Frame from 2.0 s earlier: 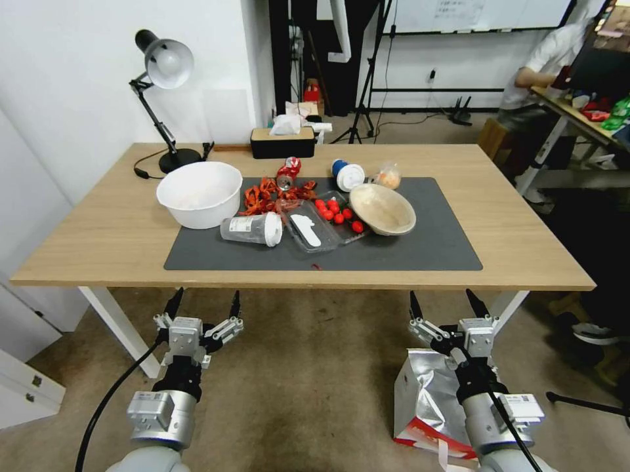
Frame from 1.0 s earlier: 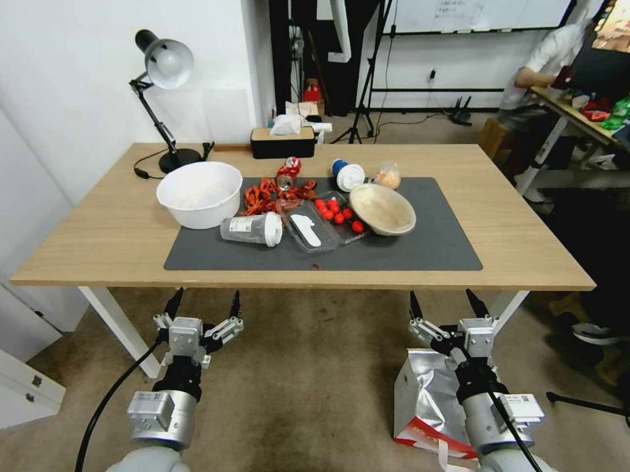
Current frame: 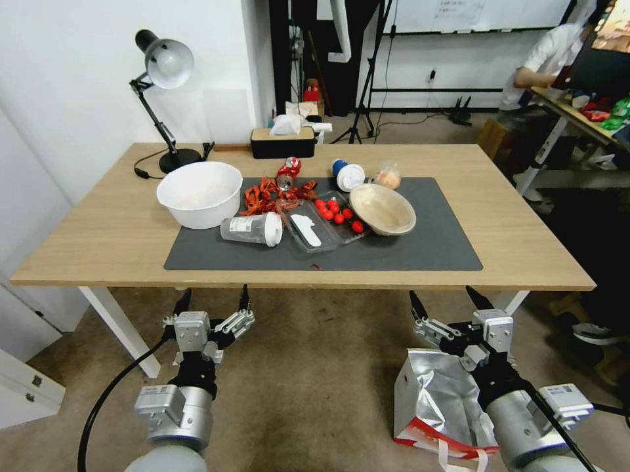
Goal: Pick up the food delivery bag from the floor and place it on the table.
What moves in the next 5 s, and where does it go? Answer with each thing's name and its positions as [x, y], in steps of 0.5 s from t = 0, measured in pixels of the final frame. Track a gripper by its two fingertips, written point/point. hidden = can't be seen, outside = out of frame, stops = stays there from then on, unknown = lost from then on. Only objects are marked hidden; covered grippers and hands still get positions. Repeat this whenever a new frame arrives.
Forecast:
red and white foil-lined delivery bag: [446, 404] [446, 404] [446, 404] [446, 404] [448, 404] [451, 402] [455, 400] [459, 396] [463, 393] [466, 391] [469, 388]
robot's left gripper: [194, 290]/[247, 285] [191, 312]/[244, 301] [191, 309]/[243, 298] [200, 312]/[250, 301] [199, 309]/[250, 298] [201, 309]/[251, 298] [203, 311]/[253, 301] stops
robot's right gripper: [467, 289]/[412, 293] [462, 295]/[409, 300] [459, 300]/[406, 305] [454, 306]/[401, 313] [454, 304]/[402, 311] [454, 303]/[402, 310] [452, 304]/[400, 311] stops

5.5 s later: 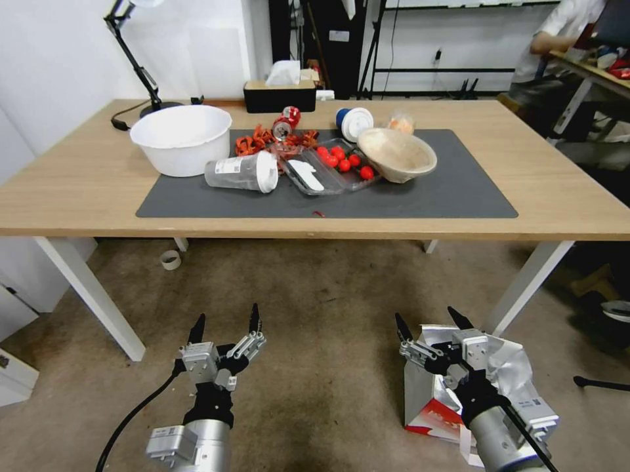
red and white foil-lined delivery bag: [472, 385] [476, 383] [479, 380] [482, 378] [487, 375] [491, 372] [494, 369] [498, 365] [501, 362] [505, 359] [508, 358]

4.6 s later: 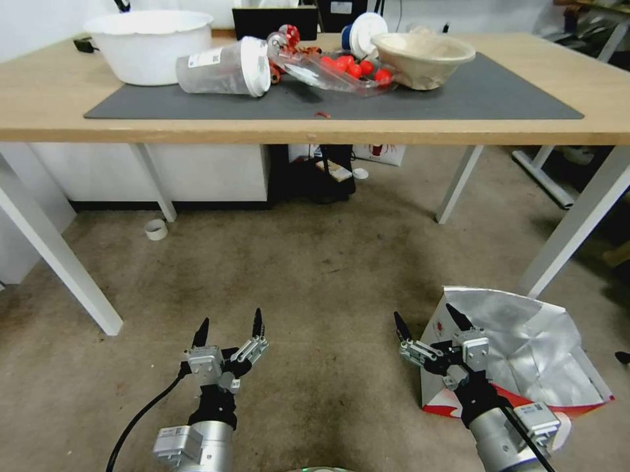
robot's left gripper: [210, 319]/[259, 309] [209, 319]/[259, 309] [210, 319]/[259, 310] [206, 314]/[256, 306] [208, 316]/[260, 310] [217, 321]/[269, 317] [216, 324]/[268, 319] [213, 326]/[264, 319] stops
robot's right gripper: [447, 306]/[397, 314] [445, 307]/[395, 315] [445, 307]/[395, 315] [445, 307]/[395, 316] [487, 281]/[432, 288] [537, 257]/[492, 280] [528, 255]/[509, 295] [507, 267]/[497, 305] [483, 278]/[475, 313] [487, 278]/[480, 313] [491, 290]/[484, 318]

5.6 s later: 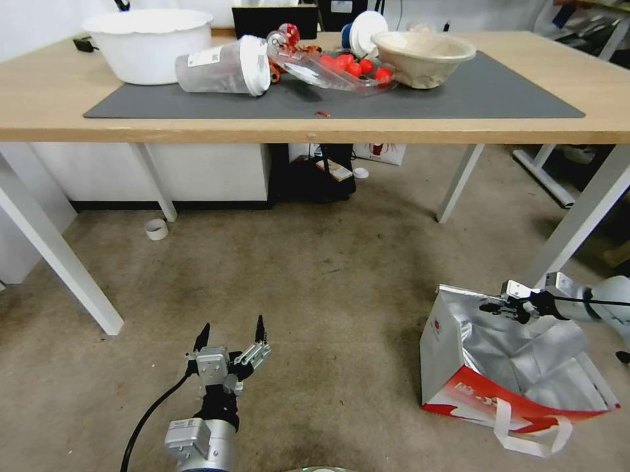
red and white foil-lined delivery bag: [508, 362] [505, 374] [460, 364] [442, 374] [424, 384] [417, 391] [412, 396] [407, 397] stops
robot's left gripper: [211, 324]/[261, 317] [211, 323]/[262, 315] [202, 311]/[255, 304] [201, 307]/[254, 300] [207, 308]/[260, 301] [212, 309]/[265, 303] [216, 312]/[268, 305] [216, 310]/[268, 304] [215, 310]/[268, 304] [218, 310]/[271, 306] [220, 311]/[273, 308]
robot's right gripper: [484, 303]/[482, 310] [482, 306]/[482, 306] [447, 281]/[447, 282] [411, 283]/[411, 283] [409, 290]/[409, 290] [406, 301]/[406, 302] [403, 300]/[403, 300] [398, 296]/[397, 296] [394, 303]/[394, 303] stops

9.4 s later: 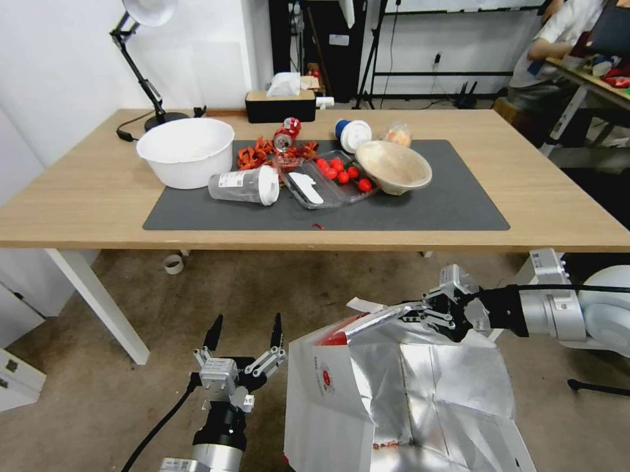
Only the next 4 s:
red and white foil-lined delivery bag: [404, 408] [402, 408] [403, 408] [404, 407] [404, 407] [403, 408] [403, 408] [403, 408] [394, 368]
robot's right gripper: [387, 313]/[387, 314] [386, 314]/[386, 314] [387, 312]/[387, 312] [387, 312]/[387, 312] [388, 312]/[388, 312] [388, 313]/[388, 313] [388, 313]/[388, 313] [387, 314]/[387, 314] [388, 268]/[388, 268]

